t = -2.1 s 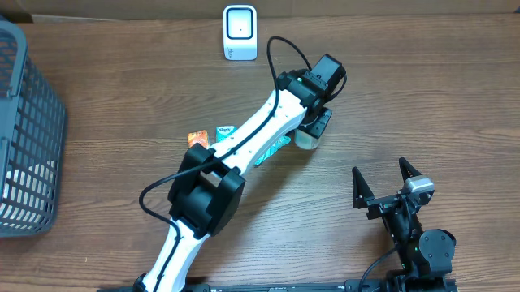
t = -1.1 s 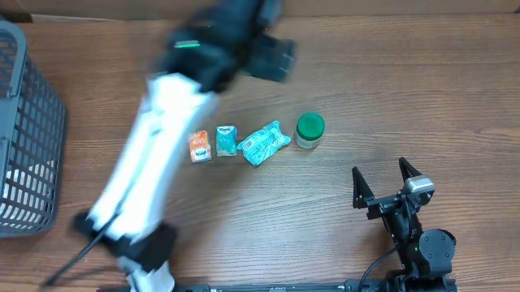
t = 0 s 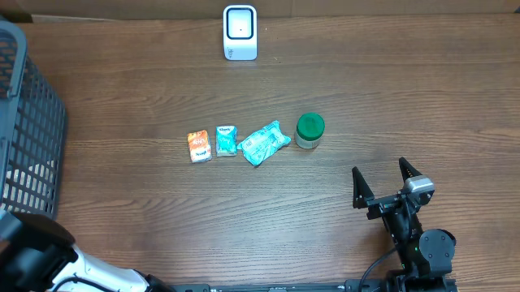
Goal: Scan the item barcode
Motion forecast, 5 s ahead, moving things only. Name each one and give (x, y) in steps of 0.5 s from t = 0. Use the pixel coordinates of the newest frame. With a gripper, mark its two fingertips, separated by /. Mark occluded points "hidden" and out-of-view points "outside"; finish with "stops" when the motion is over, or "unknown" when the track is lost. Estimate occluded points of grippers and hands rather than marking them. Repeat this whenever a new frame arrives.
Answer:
beige plastic pouch: hidden hidden hidden hidden hidden hidden hidden (122, 42) (190, 114) (207, 130) (209, 130)
robot's left gripper: outside outside/(3, 167) outside/(15, 169) (7, 194)/(12, 180) (9, 194)/(14, 184) outside outside (127, 45)/(132, 42) (189, 107)/(189, 107) (204, 130)/(204, 130) (185, 103)/(202, 100)

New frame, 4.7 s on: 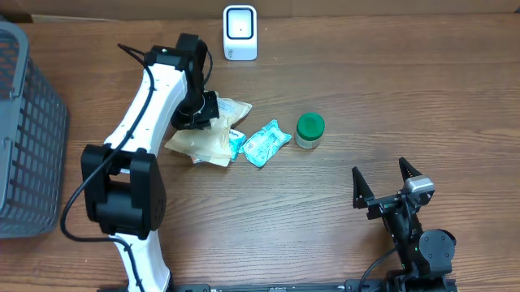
robot's left gripper: (204, 124)/(204, 124) (148, 108)/(185, 103) (79, 112)/(129, 98) (83, 108)/(130, 96) stops
robot's right gripper: (356, 170)/(398, 160) (356, 170)/(398, 160) (356, 170)/(398, 160) (356, 170)/(398, 160) (344, 178)/(382, 160) (337, 174)/(370, 148) (314, 144)/(341, 129) (262, 135)/(286, 123) (281, 118)/(314, 113) (288, 125)/(323, 119) (294, 125)/(328, 119)

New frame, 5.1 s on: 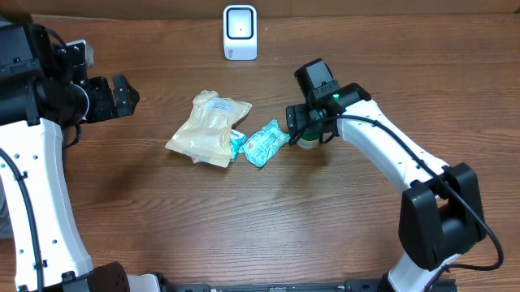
robot's right gripper: (294, 126)/(327, 120) (296, 128)/(326, 123) (297, 130)/(323, 126) (299, 130)/(320, 127) (300, 133)/(318, 122) (299, 144)/(301, 123) (302, 141)/(304, 121) (302, 128)/(318, 119) (315, 126)/(335, 133) (314, 128)/(334, 136) (303, 126)/(338, 140)

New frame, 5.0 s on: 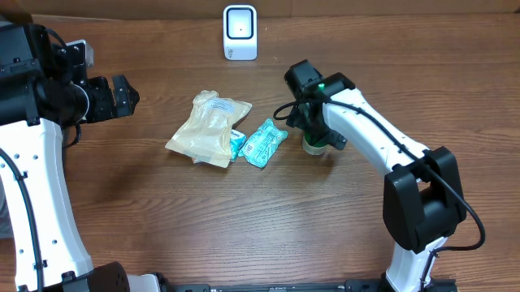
robot's right gripper: (303, 126)/(338, 140) (297, 128)/(330, 111) (309, 139)/(336, 116) (314, 148)/(330, 134) (312, 143)/(332, 139) (308, 129)/(323, 144) (302, 122)/(318, 154) (305, 114)/(336, 135) (304, 107)/(344, 100) (302, 132)/(335, 117) (309, 134)/(340, 121)

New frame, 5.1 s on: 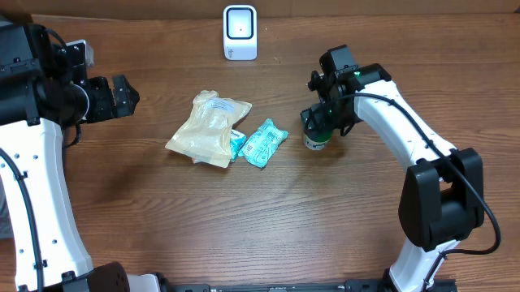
white jar with green lid: (317, 132) (317, 132) (309, 127) (283, 102) (281, 95) (258, 104) (247, 24) hidden (250, 2) hidden hidden
robot's right gripper: (308, 132)/(339, 120) (311, 135)/(333, 126) (305, 131)/(324, 126) (288, 94)/(296, 97) (292, 92)/(293, 90) (255, 112)/(271, 106) (248, 31)/(271, 22) (229, 18)/(249, 6) (236, 15)/outside (246, 22)/(255, 4) (236, 27)/(244, 8)

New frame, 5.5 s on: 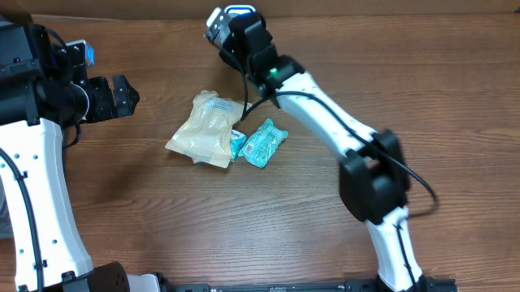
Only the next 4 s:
white jar with green lid: hidden (319, 105) (367, 114) (391, 121) (391, 122) (391, 122) hidden (391, 122) (391, 122)
robot's right gripper: (230, 45)/(243, 26) (282, 96)/(302, 87) (367, 109)/(388, 113) (383, 116)/(405, 123) (376, 116)/(412, 127) (344, 68)/(378, 76) (272, 110)/(299, 102) (272, 133)/(284, 128) (271, 142)/(277, 140)

